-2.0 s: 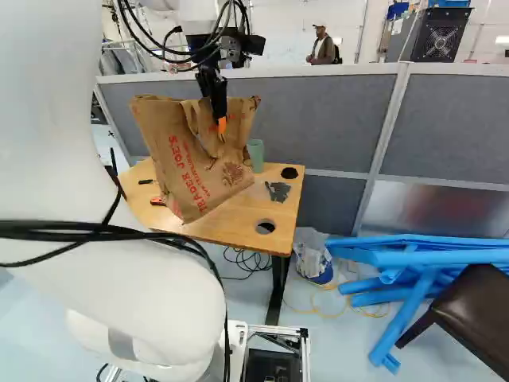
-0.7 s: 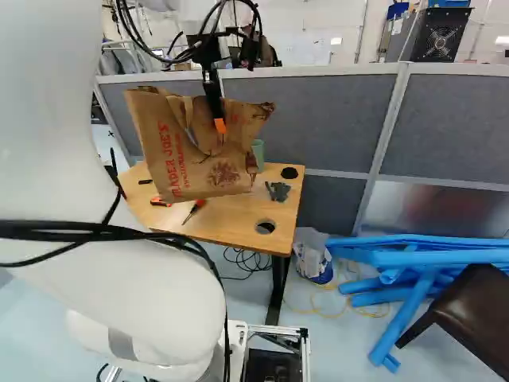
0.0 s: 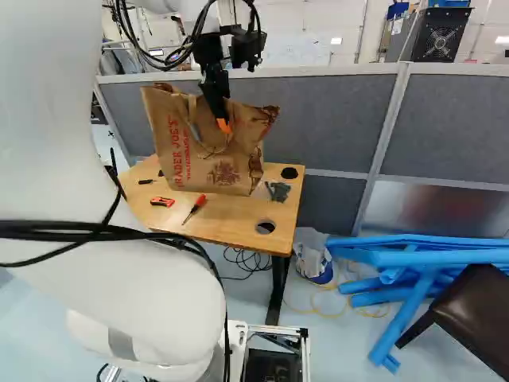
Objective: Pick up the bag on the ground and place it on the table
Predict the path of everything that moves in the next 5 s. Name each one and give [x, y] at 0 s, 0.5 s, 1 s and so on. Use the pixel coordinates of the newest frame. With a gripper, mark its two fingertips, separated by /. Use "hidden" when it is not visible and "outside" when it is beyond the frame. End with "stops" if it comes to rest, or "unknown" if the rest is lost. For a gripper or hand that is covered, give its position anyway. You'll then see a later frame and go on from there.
brown Trader Joe's paper bag: [210, 143] [215, 144] [219, 150] [228, 161] [241, 174] [243, 187] [241, 192] stops
black gripper with orange fingertips: [227, 133]/[230, 130] [227, 134]/[231, 131] [227, 140]/[231, 136] [234, 150]/[238, 147] [245, 162]/[249, 158] [248, 174]/[252, 171] [249, 179]/[253, 176] [245, 179]/[258, 171] [240, 178]/[262, 164] [235, 174]/[266, 156] [234, 162]/[265, 144]

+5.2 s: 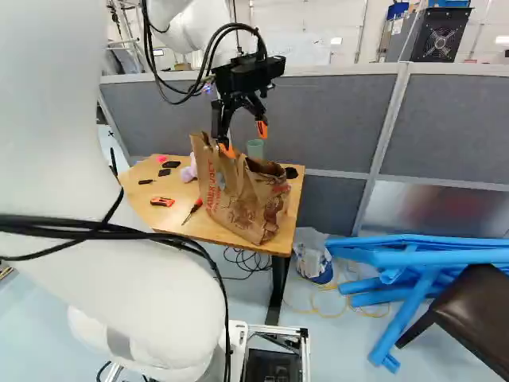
brown Trader Joe's paper bag: [241, 191] [241, 191] [241, 191] [241, 191] [243, 184] [246, 177] [246, 171] [241, 166] [237, 162] [235, 158] [235, 157]

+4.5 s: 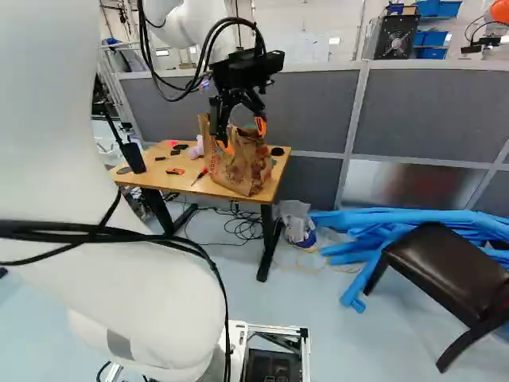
black gripper with orange fingertips: [233, 155]/[263, 135] [234, 157]/[262, 137] [235, 159]/[261, 138] [236, 162]/[260, 140] [240, 169]/[262, 146] [244, 177]/[263, 151] [249, 184]/[265, 157] [256, 191]/[269, 162] [262, 189]/[270, 161] [263, 186]/[269, 158] [262, 185]/[266, 156]

